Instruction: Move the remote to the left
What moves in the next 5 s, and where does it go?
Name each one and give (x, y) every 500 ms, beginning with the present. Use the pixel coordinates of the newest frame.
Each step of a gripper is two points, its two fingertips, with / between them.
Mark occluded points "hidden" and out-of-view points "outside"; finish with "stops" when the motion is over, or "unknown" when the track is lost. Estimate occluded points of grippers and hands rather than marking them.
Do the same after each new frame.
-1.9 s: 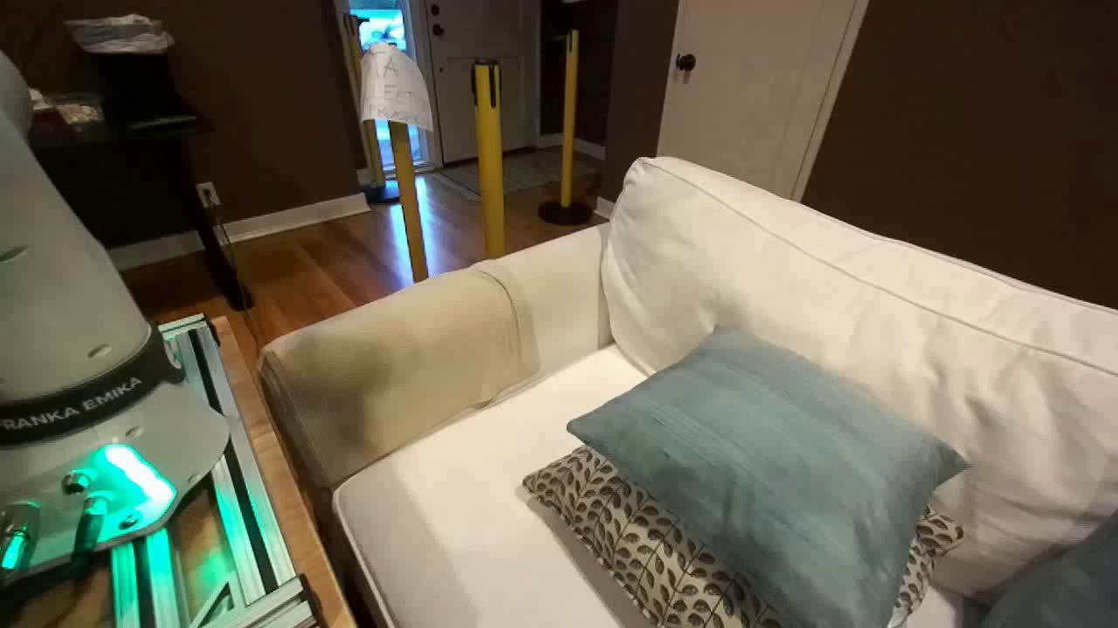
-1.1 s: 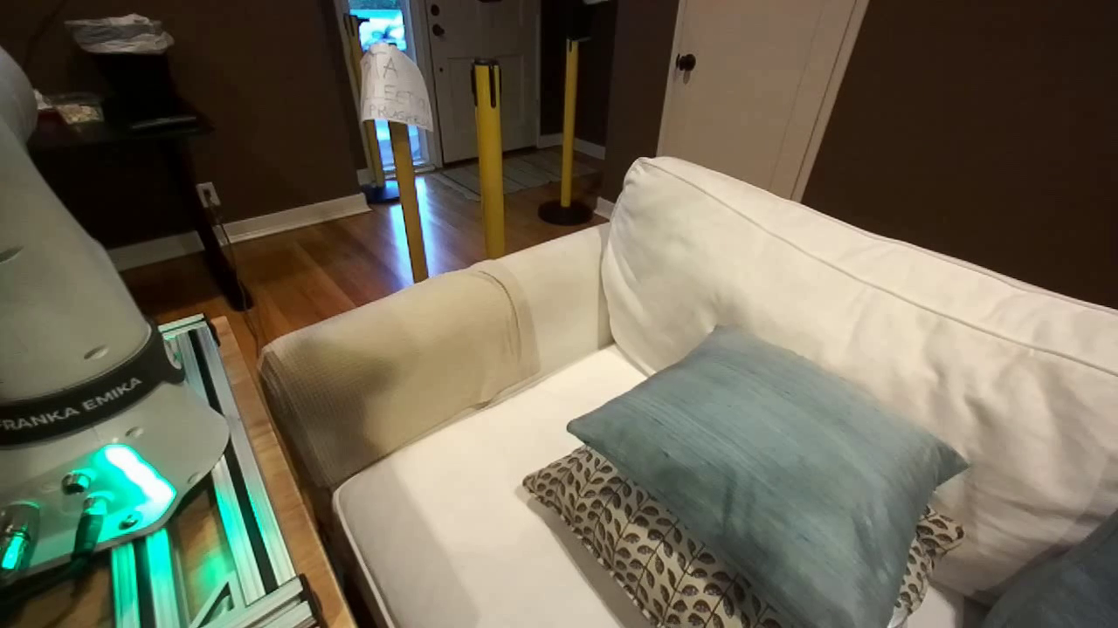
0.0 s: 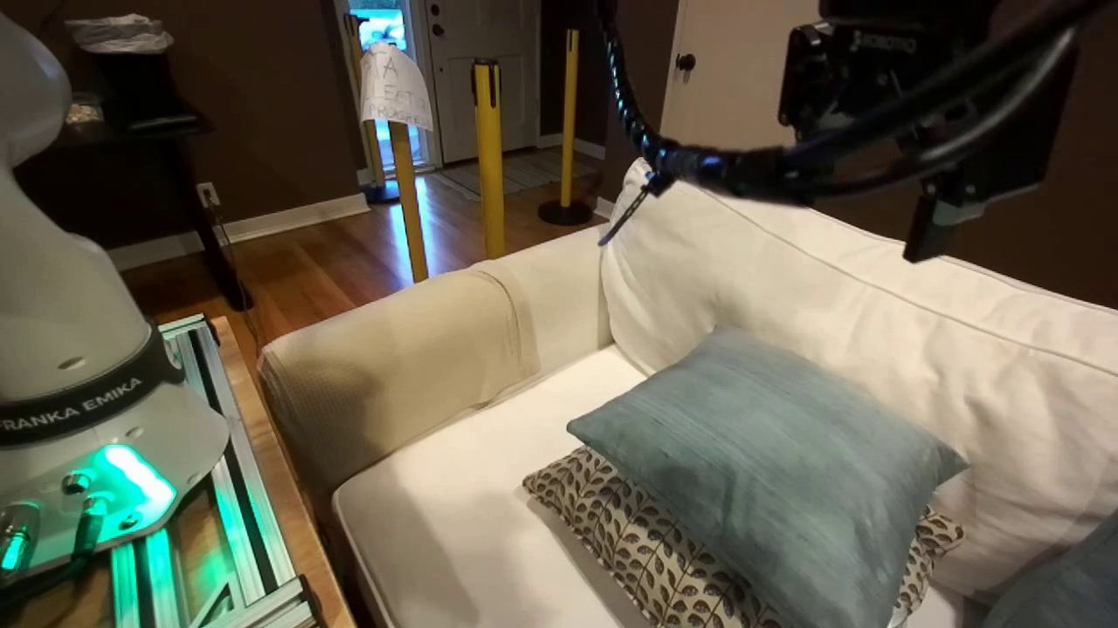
gripper: (926, 256)/(819, 201) (976, 305)/(861, 232) (976, 331)/(881, 251) (968, 427)/(913, 347) (1003, 521)/(969, 434) (1008, 541)/(976, 451) (967, 573)/(954, 488) (953, 605)/(950, 524) outside/(939, 558) outside/(920, 571) outside/(910, 577)

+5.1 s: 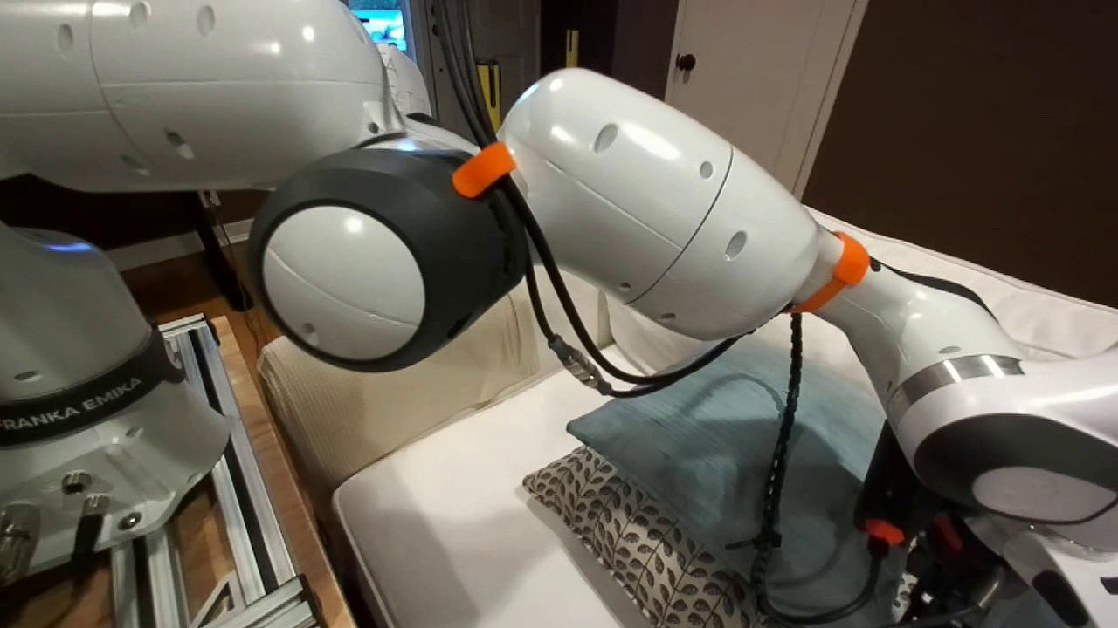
gripper: outside/(908, 579) outside/(907, 579) outside/(890, 583) outside/(892, 581) outside/(896, 582) outside/(900, 569) outside/(893, 567) (858, 625)/(882, 567) (855, 617)/(870, 582) (860, 623)/(875, 588) outside/(916, 625)

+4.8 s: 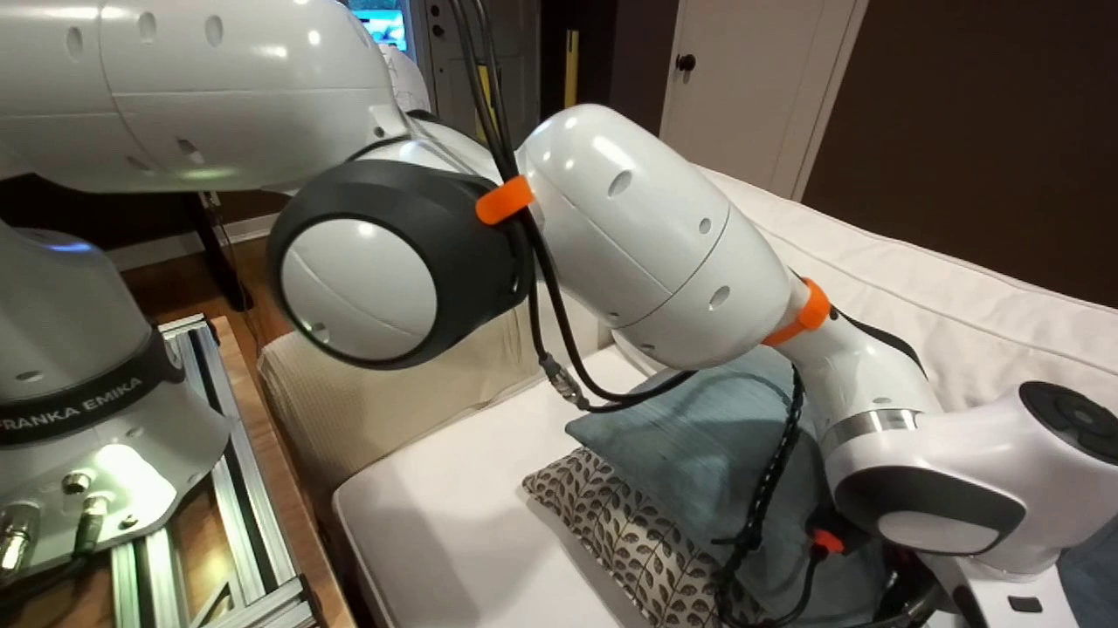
gripper: outside/(894, 607) outside outside outside/(966, 591) outside/(910, 569) outside/(895, 576) outside/(883, 584) outside/(878, 589) outside/(873, 604) outside/(891, 625) outside

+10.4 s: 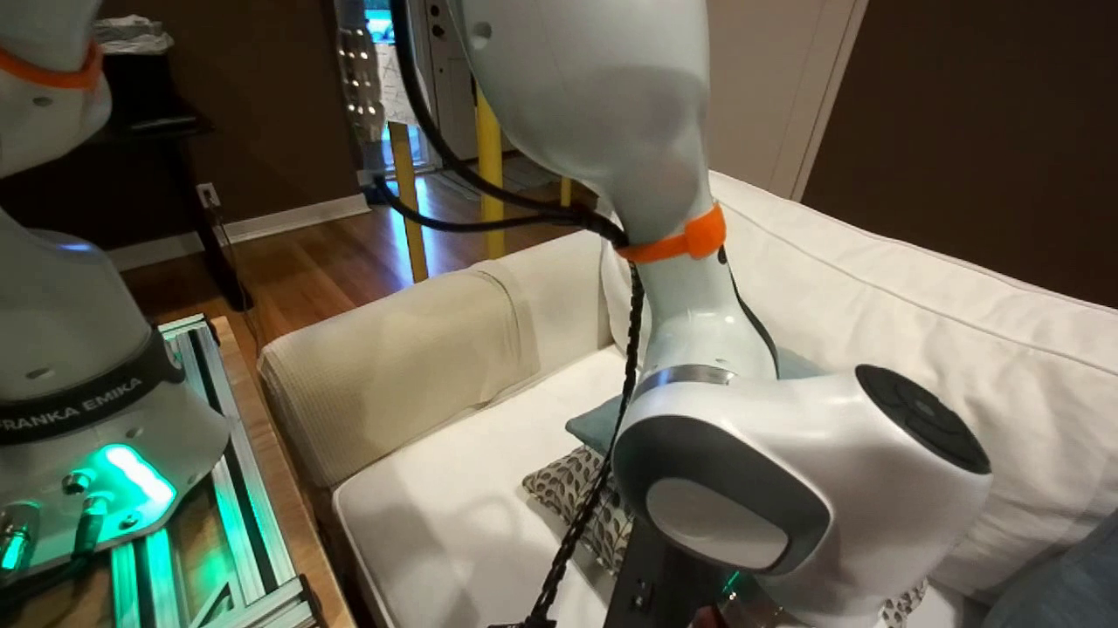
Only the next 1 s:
gripper: outside outside/(708, 605) outside/(722, 565)

